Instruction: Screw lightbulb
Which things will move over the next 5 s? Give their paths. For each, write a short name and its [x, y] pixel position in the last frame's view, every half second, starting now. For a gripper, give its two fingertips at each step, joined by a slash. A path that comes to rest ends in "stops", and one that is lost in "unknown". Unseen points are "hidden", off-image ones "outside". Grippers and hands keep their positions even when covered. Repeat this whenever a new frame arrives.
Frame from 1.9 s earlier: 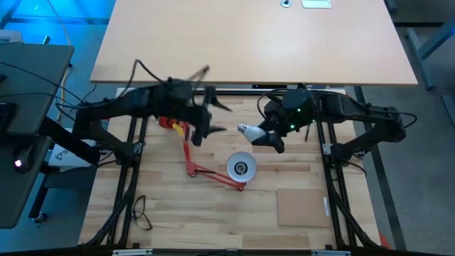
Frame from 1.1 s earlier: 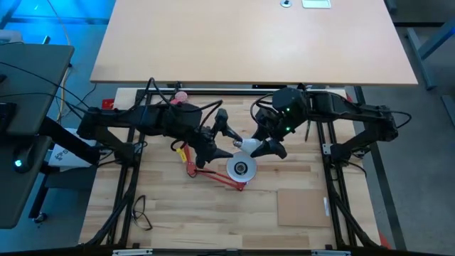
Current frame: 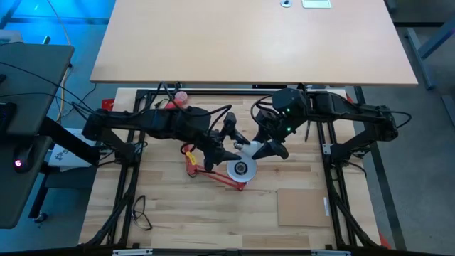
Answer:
white lightbulb: [250, 149] [249, 150] [243, 145] [233, 135] [226, 124] [224, 112] [226, 111] [229, 113] stops
robot's left gripper: [250, 143]/[242, 157] [248, 147]/[244, 154] [245, 140]/[242, 147] [229, 127]/[228, 135] [212, 115]/[213, 123] [213, 102]/[213, 108] [221, 106]/[221, 111] stops
robot's right gripper: [253, 157]/[250, 148] [253, 159]/[250, 150] [254, 157]/[249, 146] [252, 147]/[248, 130] [236, 122]/[236, 96] [228, 120]/[231, 91] [228, 128]/[229, 100] [228, 125]/[229, 100] [228, 124]/[229, 102] stops

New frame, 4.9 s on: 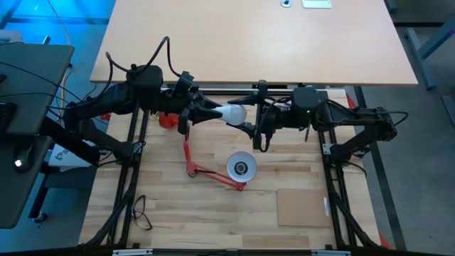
white lightbulb: [230, 114] [231, 111] [238, 115] [247, 147] hidden hidden hidden hidden hidden hidden hidden
robot's left gripper: [223, 107]/[222, 112] [223, 105]/[222, 112] [205, 85]/[207, 95] [190, 104]/[194, 113] [185, 140]/[187, 149] [184, 141]/[184, 151] [183, 146]/[184, 156] [183, 151]/[184, 161] [184, 149]/[185, 160] [184, 149]/[184, 160] [178, 156]/[179, 165]
robot's right gripper: [228, 123]/[229, 105] [228, 120]/[230, 103] [236, 118]/[239, 100] [250, 158]/[250, 146] [246, 167]/[249, 155] [242, 168]/[244, 156] [244, 167]/[240, 155] [247, 170]/[240, 159] [245, 171]/[238, 160] stops

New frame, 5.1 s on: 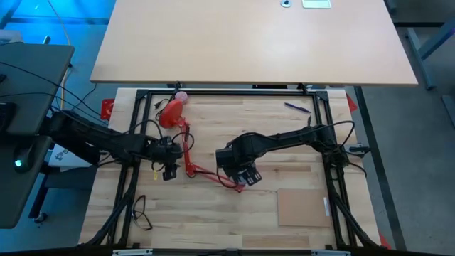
robot's left gripper: [178, 156]/[180, 166] [186, 160]/[185, 168] [190, 170]/[190, 171] stops
robot's right gripper: [245, 173]/[239, 163] [244, 174]/[239, 164] [245, 175]/[239, 164] [245, 175]/[240, 165] [243, 176]/[242, 164] [240, 175]/[245, 164] [237, 176]/[248, 171] [231, 179]/[247, 174] [233, 176]/[250, 168] [245, 188]/[239, 168] [244, 185]/[238, 166]

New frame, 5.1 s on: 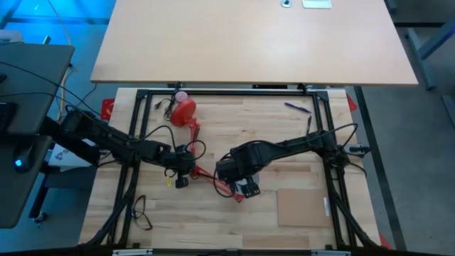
robot's right gripper: [244, 186]/[238, 167] [247, 185]/[242, 170] [245, 185]/[240, 170] [244, 184]/[239, 169] [240, 183]/[241, 172] [237, 180]/[245, 173] [234, 187]/[245, 182] [237, 194]/[245, 181] [242, 193]/[237, 178] [241, 193]/[233, 179] [243, 196]/[234, 183]

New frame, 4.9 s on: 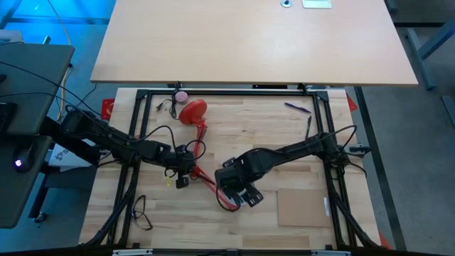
red desk lamp: [216, 157] [216, 158] [216, 158] [217, 160] [218, 160] [218, 159] [219, 152] [220, 141] stops
robot's left gripper: [194, 170]/[194, 170] [194, 170]/[194, 170] [194, 170]/[194, 170] [194, 170]/[194, 170] [194, 169]/[194, 169] [194, 168]/[194, 168] [195, 167]/[195, 167] [196, 161]/[196, 161] stops
robot's right gripper: [243, 195]/[234, 182] [243, 195]/[235, 183] [238, 193]/[237, 181] [234, 195]/[240, 185] [231, 197]/[239, 186] [231, 194]/[237, 183] [235, 197]/[240, 179] [244, 174]/[241, 156] [243, 181]/[238, 162] [230, 177]/[236, 158] [247, 176]/[244, 158]

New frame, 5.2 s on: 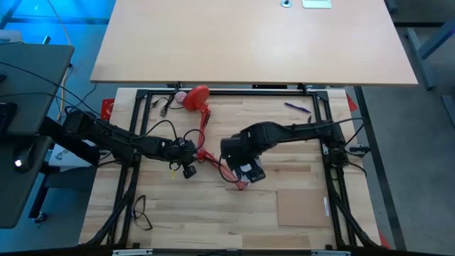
robot's left gripper: [196, 159]/[196, 159] [196, 159]/[196, 159] [196, 159]/[196, 159] [196, 159]/[196, 159] [195, 159]/[195, 159] [195, 158]/[195, 158] [195, 158]/[195, 158] [196, 155]/[196, 155] [201, 150]/[201, 150] [206, 155]/[206, 155] [208, 158]/[208, 158]
robot's right gripper: [247, 173]/[239, 156] [249, 172]/[238, 157] [258, 166]/[248, 150] [274, 175]/[265, 157] [255, 175]/[244, 159] [252, 174]/[240, 159] [252, 171]/[240, 157] [249, 167]/[237, 151] [248, 166]/[238, 149] [249, 169]/[241, 151] [261, 174]/[251, 157]

